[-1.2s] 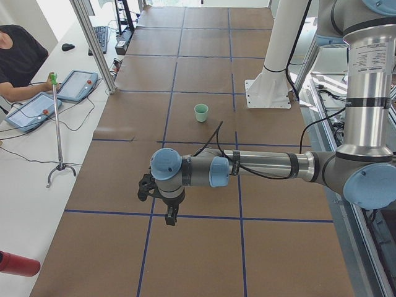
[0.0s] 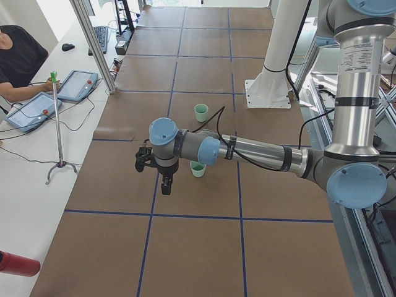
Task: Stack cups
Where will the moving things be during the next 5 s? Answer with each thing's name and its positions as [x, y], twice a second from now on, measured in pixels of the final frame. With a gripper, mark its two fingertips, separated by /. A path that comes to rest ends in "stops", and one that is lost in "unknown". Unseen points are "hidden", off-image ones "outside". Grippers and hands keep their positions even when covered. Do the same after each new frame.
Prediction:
light green cup: [198, 168] [198, 168] [198, 168] [198, 168] [198, 166] [197, 162] [196, 150] [195, 128] [194, 105] [196, 99] [197, 100]
black robot gripper: [166, 194]/[167, 188] [179, 188]/[179, 182] [188, 184]/[188, 178] [192, 183]/[192, 176] [194, 179]/[195, 173] [195, 173]/[195, 169] [195, 159]/[196, 156] [197, 135]/[198, 132] [198, 110]/[200, 107] [199, 103]/[202, 101] [200, 104]/[203, 101]

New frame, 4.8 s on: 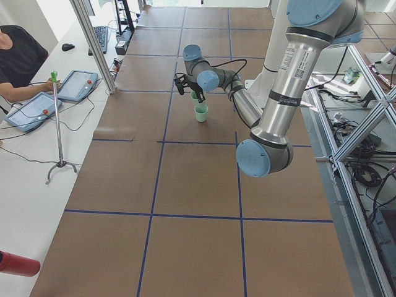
light green cup: [197, 98] [197, 101] [198, 104] [199, 106] [200, 109] stops
black robot gripper: [200, 103]/[203, 100] [200, 105]/[203, 103] [196, 108]/[198, 106] [188, 113]/[189, 110] [179, 117]/[180, 114] [165, 140]/[167, 136] [152, 182]/[155, 177] [163, 218]/[166, 212] [170, 226]/[172, 220] [175, 229]/[177, 223] [177, 230]/[178, 224]

